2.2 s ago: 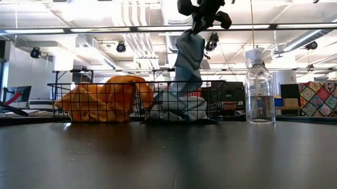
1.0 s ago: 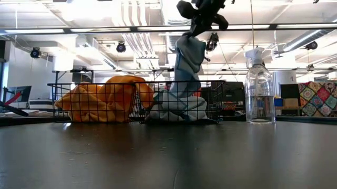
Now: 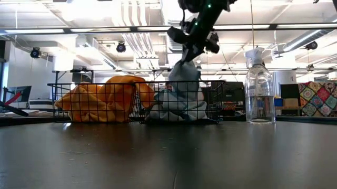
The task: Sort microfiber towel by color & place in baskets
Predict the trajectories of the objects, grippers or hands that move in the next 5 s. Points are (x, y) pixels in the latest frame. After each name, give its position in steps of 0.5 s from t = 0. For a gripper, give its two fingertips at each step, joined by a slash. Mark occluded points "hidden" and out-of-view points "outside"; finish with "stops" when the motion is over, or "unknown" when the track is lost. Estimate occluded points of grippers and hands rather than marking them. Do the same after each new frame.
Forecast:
light blue microfiber towel: (185, 90) (193, 101) stops
right gripper: (181, 62)/(183, 64) (174, 60)/(183, 65) (161, 18)/(168, 28) outside outside outside outside outside outside outside outside

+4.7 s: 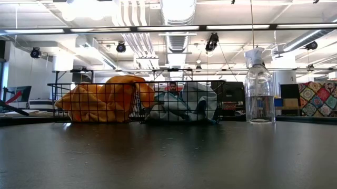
blue microfiber towel with tag: hidden hidden hidden hidden (5, 39) (9, 41) (39, 46) (74, 34) (104, 15) (121, 1) (122, 13)

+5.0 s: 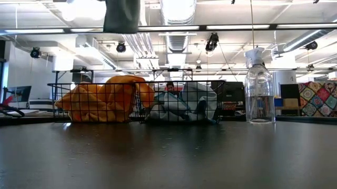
blue microfiber towel with tag: (122, 13) (135, 17) (148, 23) (164, 36) (172, 41) (172, 60) (171, 78) (170, 84) stops
left gripper: outside outside outside (161, 17)/(163, 15) (167, 19)/(169, 17) (163, 25)/(166, 22) (158, 24)/(162, 18) (157, 18)/(161, 12) outside outside outside

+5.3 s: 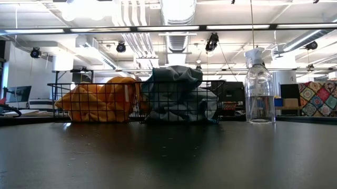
right gripper: outside outside outside outside outside (238, 0)/(233, 0) (247, 0)/(242, 7) (255, 3)/(250, 15) (258, 10)/(254, 23) (261, 17)/(256, 31) (262, 20)/(257, 33)

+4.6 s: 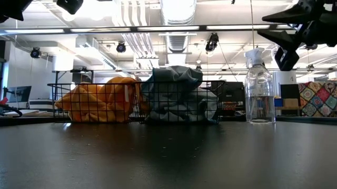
left gripper: outside outside outside (67, 2)/(52, 0) (69, 10)/(54, 5) (70, 17)/(56, 10) outside outside outside outside outside
right gripper: (261, 18)/(257, 32) (262, 20)/(258, 34) (262, 20)/(258, 34) (262, 20)/(258, 34) (262, 20)/(258, 34) (262, 20)/(258, 34) (268, 15)/(261, 26) (276, 5)/(266, 15) (283, 0)/(270, 8) (285, 0)/(272, 8) (286, 0)/(274, 8)

